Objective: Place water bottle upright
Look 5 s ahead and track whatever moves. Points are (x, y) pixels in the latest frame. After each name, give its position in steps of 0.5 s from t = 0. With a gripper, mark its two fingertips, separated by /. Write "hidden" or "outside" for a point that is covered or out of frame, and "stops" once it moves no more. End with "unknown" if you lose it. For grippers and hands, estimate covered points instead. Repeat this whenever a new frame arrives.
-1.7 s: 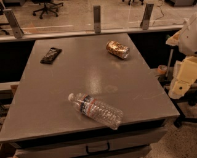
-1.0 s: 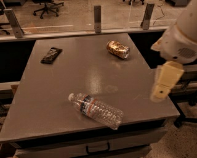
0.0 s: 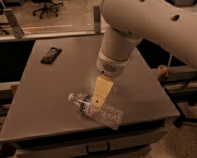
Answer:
clear plastic water bottle: (97, 111) (97, 111) (97, 109) (97, 107) (97, 106) (98, 100) (99, 83) (100, 67) (99, 62) (101, 58) (107, 50)
robot gripper with yellow fingers: (95, 110)/(103, 63) (84, 116)/(94, 73) (81, 117)/(90, 83) (82, 117)/(89, 95) (83, 115)/(89, 98) (85, 107)/(90, 92) (86, 89)/(90, 75) (86, 74)/(90, 60) (84, 69)/(89, 55) (87, 64)/(92, 51) (95, 53)/(98, 41)

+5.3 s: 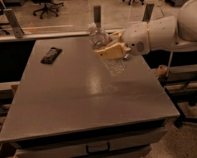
clear plastic water bottle: (107, 51) (109, 55) (115, 57) (122, 60) (128, 63) (130, 67) (131, 69) stops
robot gripper with yellow fingers: (95, 54)/(98, 42) (98, 58)/(102, 45) (105, 60)/(109, 47) (113, 61)/(117, 50) (119, 64)/(123, 53) (121, 68)/(125, 56) (122, 70)/(127, 59) (124, 74)/(129, 58) (126, 83)/(132, 56) (135, 88)/(139, 52) (162, 80)/(168, 36)

